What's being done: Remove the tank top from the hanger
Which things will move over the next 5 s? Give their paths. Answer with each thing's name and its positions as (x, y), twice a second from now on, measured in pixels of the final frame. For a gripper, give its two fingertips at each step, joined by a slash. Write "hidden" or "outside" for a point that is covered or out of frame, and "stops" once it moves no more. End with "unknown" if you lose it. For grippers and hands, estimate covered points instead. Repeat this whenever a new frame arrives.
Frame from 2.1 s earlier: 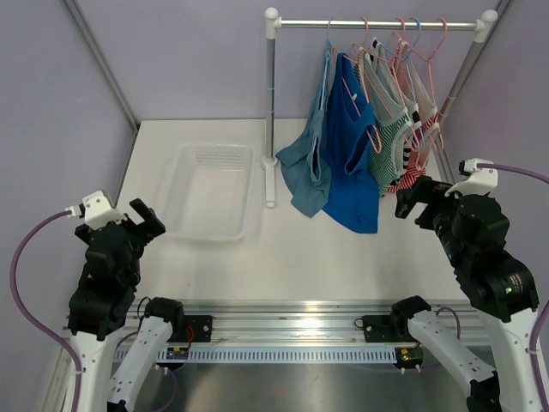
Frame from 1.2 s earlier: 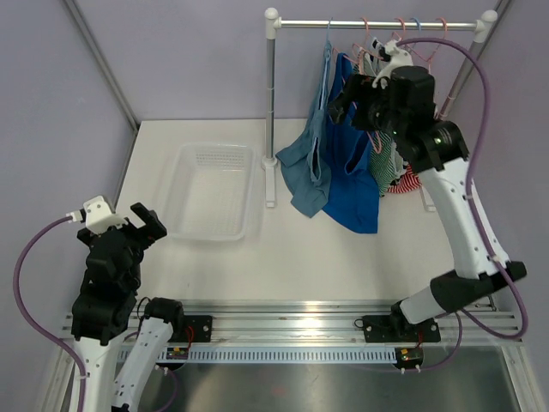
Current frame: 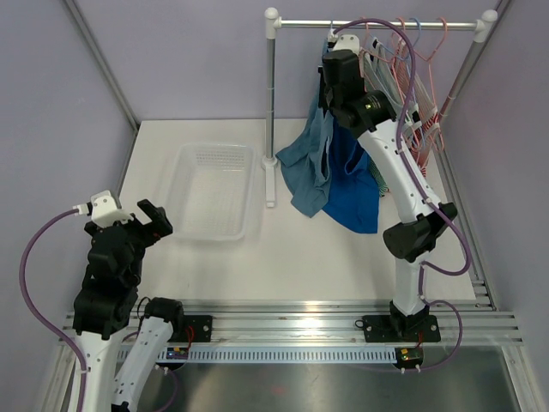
teal tank top: (309, 159) (314, 142) (324, 169) (335, 209) (343, 236) (342, 238) (340, 235) (336, 232) (327, 254) (320, 258) (319, 258)
light blue hanger: (327, 93) (342, 76) (342, 125) (357, 173) (372, 196) (371, 199) (373, 205) (377, 220) (374, 146) (361, 119) (333, 99)
robot's left gripper: (129, 221)/(162, 208) (131, 221)/(164, 208) (152, 198)/(184, 189) (267, 156)/(301, 166) (307, 153)/(335, 167) (318, 154)/(331, 160) (302, 144)/(302, 144) (285, 151)/(285, 151) (293, 202)/(293, 202) (271, 212)/(294, 218) (233, 208)/(264, 215)
robot's right gripper: (330, 92)/(330, 92) (342, 83)/(342, 83) (346, 136)/(346, 136) (367, 191)/(367, 191) (378, 212)/(378, 212) (374, 214)/(374, 214) (372, 225)/(372, 225) (384, 236)/(384, 236) (372, 177)/(372, 177) (362, 136)/(362, 136) (334, 110)/(334, 110)

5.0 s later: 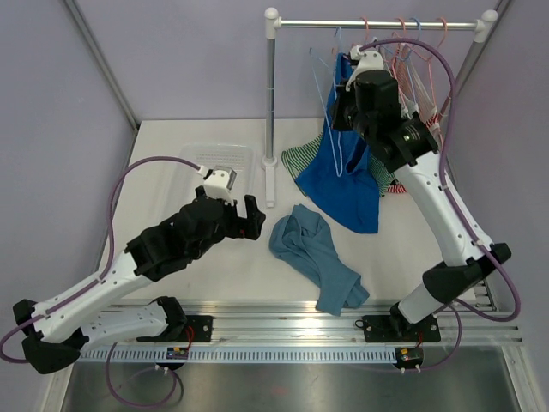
teal tank top: (319, 258) (319, 258) (319, 258) (319, 258) (319, 258) (319, 259) (316, 260) (277, 206) (208, 180) (211, 186) (214, 192)
light blue hanger: (331, 98) (314, 81) (311, 83) (318, 81) (318, 81) (317, 81) (317, 82) (309, 81) (317, 82) stops
robot's left gripper: (233, 208)/(264, 215) (212, 219)/(244, 226) (213, 220)/(245, 226) (238, 208)/(269, 211) (298, 220)/(327, 234) (306, 251)/(330, 266) (312, 255)/(313, 256) (266, 186)/(268, 186) (207, 158)/(209, 158) (196, 165)/(227, 159) (186, 196)/(220, 193)
robot's right gripper: (334, 110)/(334, 110) (316, 90)/(316, 90) (306, 102)/(329, 99) (337, 104)/(374, 100) (372, 174)/(404, 168) (366, 192)/(396, 184) (364, 194)/(393, 186) (367, 191)/(397, 184) (359, 184)/(389, 179) (363, 154)/(398, 156) (364, 98)/(398, 98)

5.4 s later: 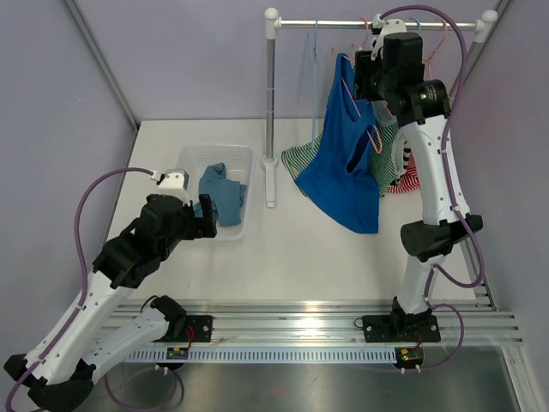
bright blue tank top: (345, 160) (345, 160) (346, 161) (350, 163) (362, 206) (367, 252) (362, 250) (356, 246) (336, 237) (331, 262) (323, 268)
pink hanger: (360, 86) (358, 86) (362, 92) (372, 104) (391, 176) (406, 225) (400, 230) (392, 233) (378, 206) (385, 156) (378, 139)
robot's left gripper: (182, 216)/(215, 216) (184, 219)/(217, 220) (186, 219)/(219, 220) (190, 214)/(222, 216) (260, 188)/(292, 203) (332, 167)/(364, 189) (344, 174)/(353, 179) (319, 165)/(319, 165) (274, 160)/(274, 160) (297, 214)/(298, 214) (273, 218)/(281, 221)
robot's right gripper: (356, 86)/(376, 84) (358, 89)/(359, 88) (362, 82)/(363, 82) (373, 102)/(374, 102) (396, 172)/(397, 172) (398, 220)/(399, 219) (396, 221)/(397, 221) (391, 227)/(392, 227) (383, 240)/(383, 239) (364, 192)/(365, 192) (380, 158)/(380, 158)

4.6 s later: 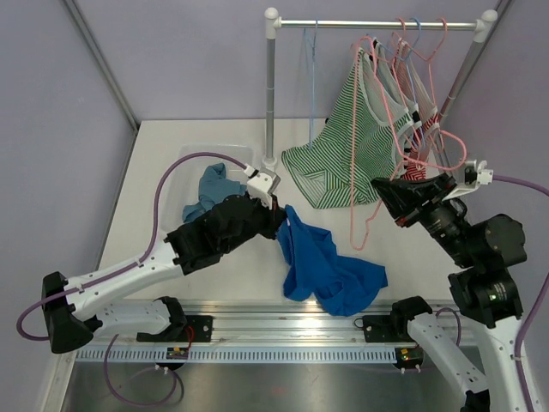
pink hanger: (388, 142) (375, 137) (360, 82) (349, 73) (343, 75) (337, 79) (330, 81) (328, 83) (328, 82) (326, 81) (323, 80)
robot's left gripper: (288, 212)/(288, 212) (260, 214)/(286, 224) (223, 211)/(255, 224) (212, 222)/(243, 235) (212, 223)/(244, 236) (218, 222)/(249, 235) (228, 221)/(259, 235) (229, 222)/(259, 235) (236, 220)/(266, 232) (283, 241)/(310, 255) (315, 261)/(316, 262)
robot's right gripper: (375, 178)/(376, 178) (368, 153)/(369, 153) (357, 88)/(358, 88) (345, 79)/(346, 79) (338, 84)/(339, 84) (333, 87)/(334, 87) (331, 84)/(332, 84) (318, 90)/(328, 89) (327, 88)/(361, 84) (370, 147)/(405, 141) (354, 190)/(383, 183)

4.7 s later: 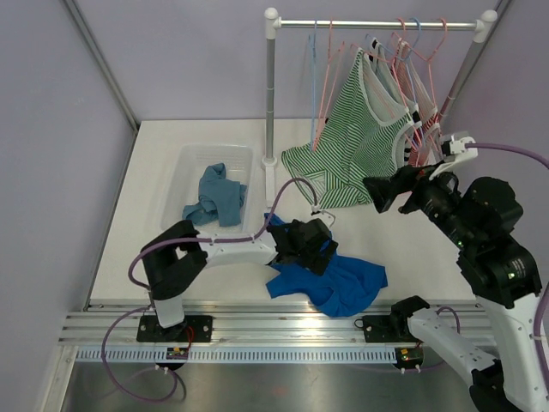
bright blue tank top: (321, 268) (317, 259) (250, 200) (188, 175) (204, 187) (212, 192) stops
green and white striped tank top: (353, 146) (353, 146) (353, 146) (353, 146) (353, 146) (353, 146) (353, 146) (353, 146) (349, 146) (346, 144) (344, 138)
robot's left gripper: (297, 251)/(322, 266) (308, 260)/(309, 261) (239, 180)/(240, 180) (191, 151)/(192, 151) (219, 174)/(219, 174) (211, 184)/(229, 176) (182, 161)/(212, 152) (188, 210)/(217, 210) stops
robot's right gripper: (366, 177)/(397, 169) (357, 191)/(387, 182) (360, 189)/(390, 180) (360, 186)/(389, 177) (354, 186)/(383, 178) (364, 147)/(399, 147) (386, 78)/(420, 80) (384, 88)/(404, 87) (381, 88)/(384, 88) (377, 87)/(377, 87) (379, 74)/(379, 74)

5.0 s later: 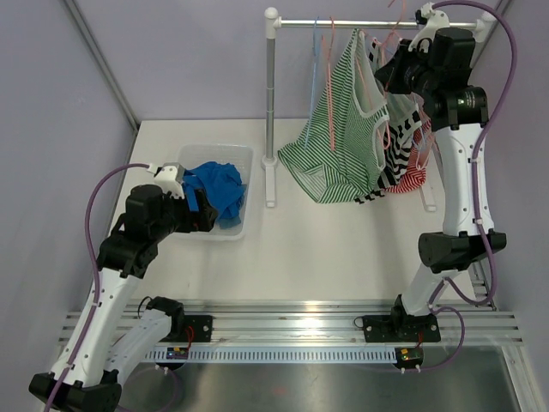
green and white striped tank top: (343, 136) (350, 170) (354, 211) (351, 239) (345, 239) (336, 234) (325, 250) (316, 259) (309, 260) stops
pink hanger: (381, 75) (390, 126) (392, 180) (385, 214) (379, 221) (369, 224) (360, 186) (393, 142) (391, 118) (370, 84) (357, 78)
robot's left gripper: (188, 210)/(218, 212) (188, 205)/(217, 205) (262, 164)/(289, 179) (324, 156)/(347, 177) (328, 156)/(329, 157) (286, 144)/(286, 144) (290, 195)/(290, 195) (288, 223)/(288, 224) (255, 215)/(284, 226) (228, 218)/(258, 231) (227, 222)/(257, 235)
robot's right gripper: (379, 74)/(379, 74) (384, 119)/(384, 119) (401, 191)/(401, 191) (391, 221)/(391, 221) (384, 227)/(384, 227) (378, 243)/(378, 243) (358, 217)/(358, 217) (419, 162)/(419, 162) (370, 144)/(370, 144) (368, 75)/(368, 75) (352, 85)/(352, 85)

